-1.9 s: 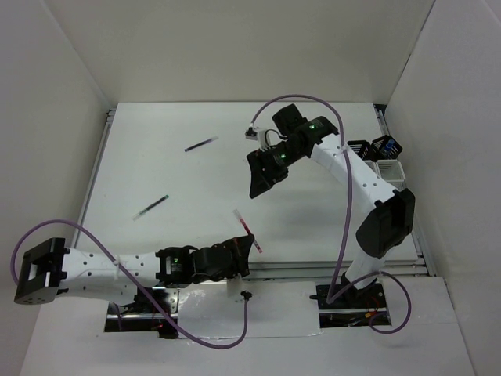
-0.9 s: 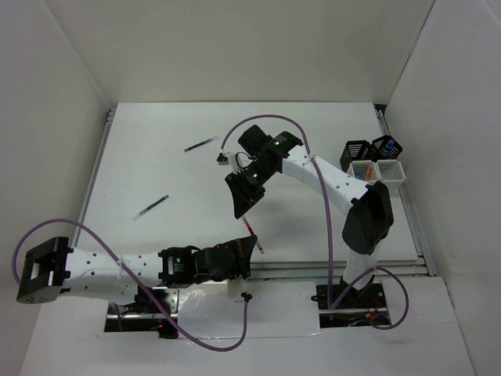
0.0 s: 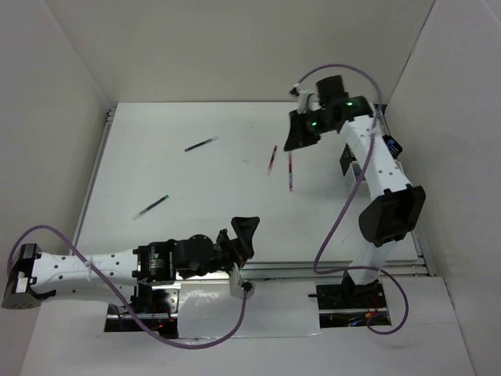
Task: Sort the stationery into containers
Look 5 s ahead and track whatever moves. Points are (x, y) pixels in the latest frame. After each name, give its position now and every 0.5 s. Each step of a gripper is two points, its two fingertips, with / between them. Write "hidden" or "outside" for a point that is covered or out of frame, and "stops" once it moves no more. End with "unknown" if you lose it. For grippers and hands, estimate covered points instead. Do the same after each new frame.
red pen: (290, 168) (368, 132) (369, 132) (362, 145) (353, 151) (352, 152) (352, 152) (352, 152) (352, 152) hidden (352, 152)
red pen: (272, 160) (272, 160) (272, 160) (272, 160) (272, 160) (272, 160) (272, 160) hidden (253, 160) (222, 130) (239, 169)
robot's left gripper: (260, 220)/(250, 238) (214, 151)/(232, 166) (219, 160)/(237, 172) (205, 147)/(228, 158) (237, 142)/(252, 150) (261, 156)/(271, 160) (270, 157)/(277, 160) (265, 160)/(271, 162) (259, 172)/(261, 172) (222, 130)/(224, 129) (238, 174)/(239, 173)
robot's right gripper: (285, 150)/(287, 150) (378, 112)/(380, 112) (380, 110)/(382, 111) (366, 120)/(376, 123) (353, 124)/(369, 128) (348, 130)/(364, 133) (349, 137)/(364, 141) (348, 138)/(362, 142) (340, 138)/(354, 140) (313, 150)/(328, 138) (261, 193)/(265, 175)

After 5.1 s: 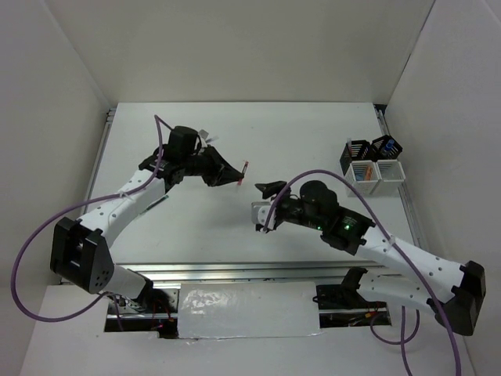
red pen: (242, 176) (250, 186) (253, 186) hidden (361, 124) (366, 134) (361, 148) (355, 152) stops
dark purple pen: (201, 144) hidden hidden hidden (201, 144) (201, 144) (201, 144) (201, 144) (201, 144) (201, 146) (223, 160)
robot's left gripper: (242, 177)/(242, 176) (251, 188)/(252, 187) (253, 188)/(254, 187) (229, 176)/(242, 157) (216, 170)/(230, 158) (212, 160)/(229, 154) (190, 139)/(209, 137) (187, 136)/(198, 138) (191, 144)/(201, 147) (193, 147)/(198, 149) (211, 175)/(211, 175)
robot's right gripper: (254, 202)/(255, 184) (244, 202)/(243, 189) (241, 197)/(241, 195) (261, 170)/(262, 168) (370, 103)/(372, 103) (377, 111)/(379, 112) (370, 114)/(379, 117) (351, 117)/(364, 120) (337, 124)/(351, 125) (333, 130)/(347, 130) (315, 138)/(330, 138)

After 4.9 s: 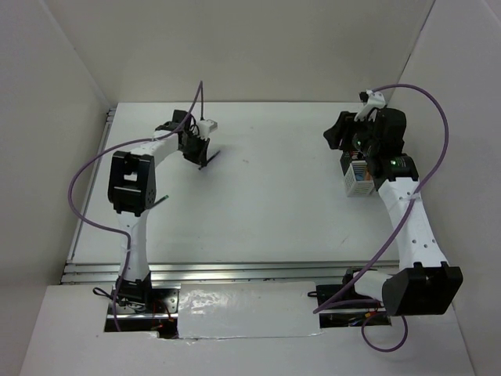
dark purple pen: (211, 158) (252, 163) (266, 170) (265, 171) (282, 162) (352, 133) (367, 142) (367, 148) (364, 151) stops
robot's left gripper: (205, 164)/(205, 164) (246, 167)/(246, 167) (259, 181)/(259, 181) (257, 179)/(257, 179) (241, 166)/(252, 174) (208, 157)/(227, 164) (184, 161)/(204, 164) (147, 174)/(169, 175) (140, 189)/(155, 194) (155, 199)/(164, 203) (159, 200)/(159, 201)
robot's right gripper: (325, 133)/(338, 132) (292, 145)/(305, 146) (271, 145)/(283, 145) (272, 152)/(276, 151) (289, 145)/(290, 145) (362, 116)/(365, 116) (376, 123)/(379, 124) (371, 126)/(379, 127) (362, 127)/(374, 129) (347, 122)/(358, 122) (338, 129)/(349, 128)

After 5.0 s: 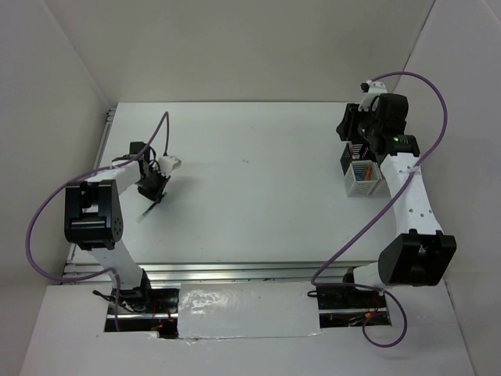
dark green pen: (152, 207) (194, 202) (227, 207) (240, 212) (242, 213) (242, 214) (249, 199) (299, 165) (369, 123) (379, 130) (375, 134)
robot's left gripper: (159, 200)/(160, 200) (202, 195)/(202, 195) (236, 221)/(235, 221) (246, 223)/(246, 223) (248, 225)/(248, 225) (247, 226)/(247, 226) (253, 224)/(241, 228) (253, 219)/(241, 229) (215, 138)/(232, 161) (209, 156)/(227, 174) (208, 158)/(226, 176)
robot's right gripper: (337, 129)/(348, 128) (309, 147)/(318, 144) (262, 173)/(271, 167) (237, 190)/(245, 186) (227, 196)/(234, 192) (227, 197)/(228, 196) (231, 191)/(232, 191) (313, 111)/(316, 111) (379, 101)/(382, 102) (389, 109)/(392, 109) (384, 107)/(387, 108)

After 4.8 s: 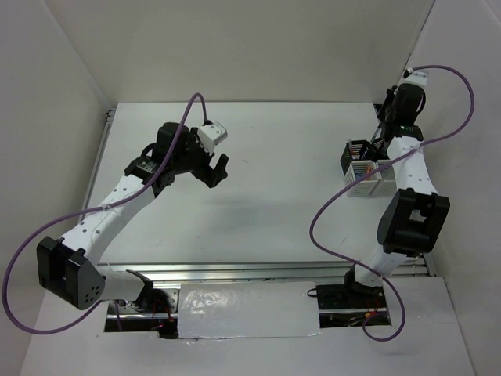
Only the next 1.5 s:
robot's left gripper: (209, 156)/(227, 174) (207, 159)/(225, 176) (202, 158)/(221, 173) (185, 150)/(207, 160)
robot's right gripper: (388, 107)/(390, 108) (380, 112)/(382, 113) (372, 114)/(385, 119) (358, 113)/(380, 117)

